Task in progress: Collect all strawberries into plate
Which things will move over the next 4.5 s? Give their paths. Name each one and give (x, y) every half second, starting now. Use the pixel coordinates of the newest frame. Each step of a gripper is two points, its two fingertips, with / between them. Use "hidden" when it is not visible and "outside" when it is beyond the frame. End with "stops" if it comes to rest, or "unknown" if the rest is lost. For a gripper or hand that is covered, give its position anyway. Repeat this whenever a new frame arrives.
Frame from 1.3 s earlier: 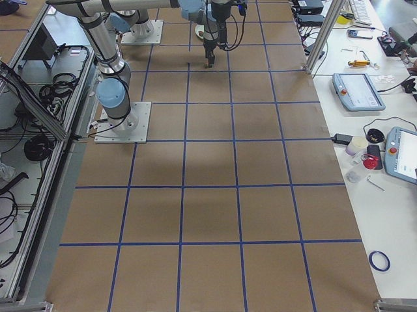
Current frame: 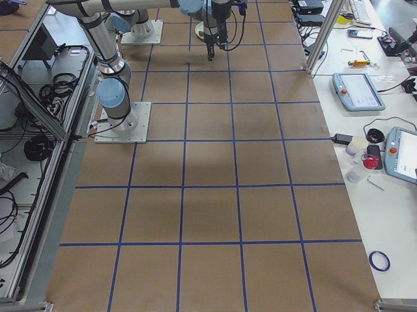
red strawberry: (210, 59) (212, 52) (211, 42) (210, 36) stops
robot's left gripper: (208, 57)/(209, 61) (210, 37)/(210, 42) (205, 27)/(205, 30) (208, 20)/(207, 29) (218, 10)/(218, 19) outside/(221, 3) outside outside outside outside

